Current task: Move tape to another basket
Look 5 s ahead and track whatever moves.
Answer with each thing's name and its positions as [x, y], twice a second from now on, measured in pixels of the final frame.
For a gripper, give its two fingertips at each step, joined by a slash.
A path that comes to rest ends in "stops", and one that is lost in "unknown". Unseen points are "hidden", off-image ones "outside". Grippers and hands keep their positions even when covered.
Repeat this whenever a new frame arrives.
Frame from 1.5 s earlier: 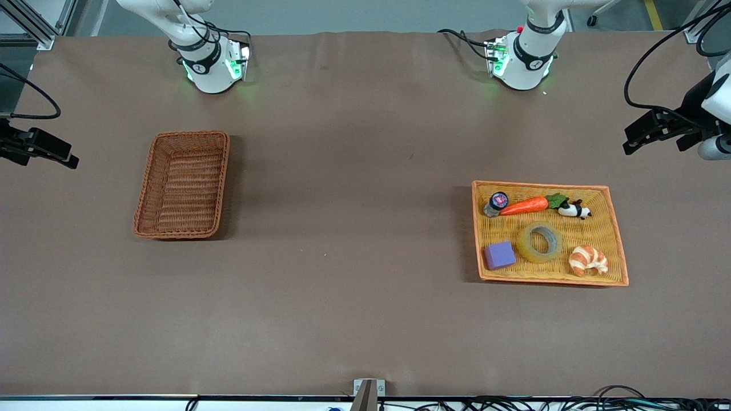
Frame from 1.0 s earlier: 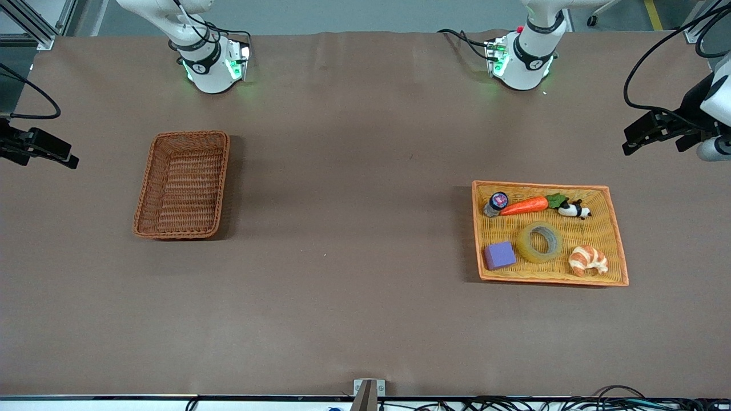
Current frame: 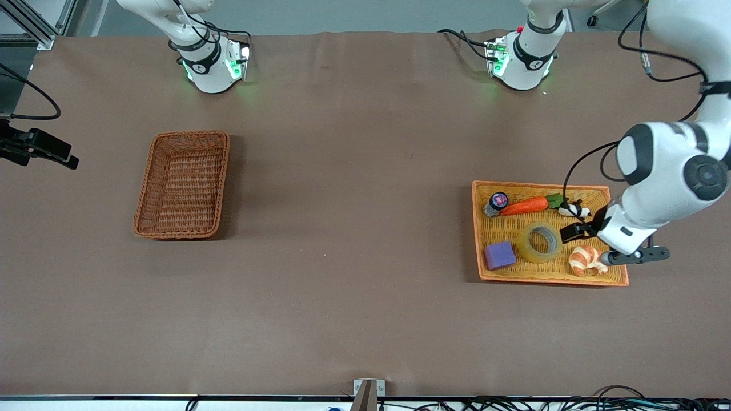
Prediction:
yellowish tape roll: [539, 242] [539, 242] [542, 245] [525, 244] [464, 230] [370, 212] [337, 212] stops
robot's left gripper: [564, 241]/[598, 237] [547, 245]/[573, 241] [553, 245]/[560, 244] [570, 246]/[578, 246] [478, 232]/[486, 233] [380, 213]/[388, 213] [347, 211]/[355, 210] [351, 223]/[381, 218] [477, 222]/[520, 208] [609, 185]/[661, 177] [619, 162]/[672, 159]
robot's right gripper: [30, 162]/[75, 165] [30, 162]/[75, 165] [29, 162]/[75, 165] [29, 162]/[75, 165] [29, 162]/[74, 165] [29, 162]/[74, 165] [29, 162]/[74, 165] [48, 168]/[91, 168] [188, 212]/[227, 204] [285, 210]/[319, 204] [296, 222]/[327, 216]

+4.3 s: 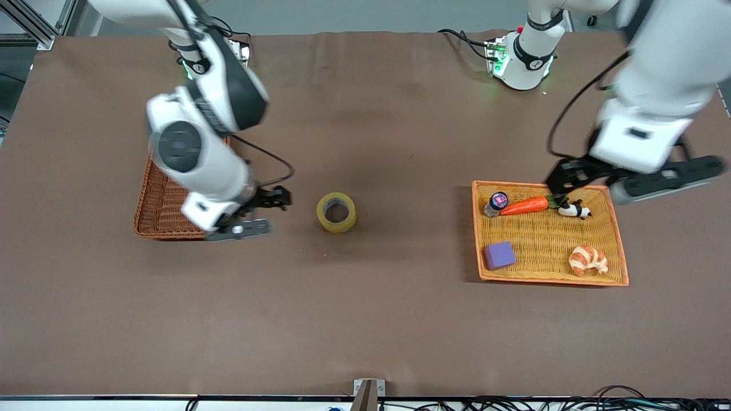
yellowish tape roll: [336, 212] [336, 212] [336, 212] [336, 212] [335, 214] [317, 217] [240, 211] [163, 204] [173, 200] [182, 195] [187, 192]
robot's left gripper: [556, 202]/[605, 189] [614, 170]/[667, 166] [617, 152]/[670, 151] [620, 148]/[671, 145] [630, 147]/[683, 144] [630, 147]/[682, 144] [626, 141]/[677, 139] [616, 146]/[666, 144] [614, 148]/[665, 146] stops
robot's right gripper: [243, 212]/[281, 206] [293, 219]/[326, 213] [298, 221]/[329, 215] [304, 222]/[332, 217] [313, 223]/[324, 220] [311, 223]/[318, 222] [225, 215]/[233, 215] [140, 209]/[148, 207] [151, 199]/[158, 196] [163, 196]/[170, 194] [160, 198]/[177, 193]

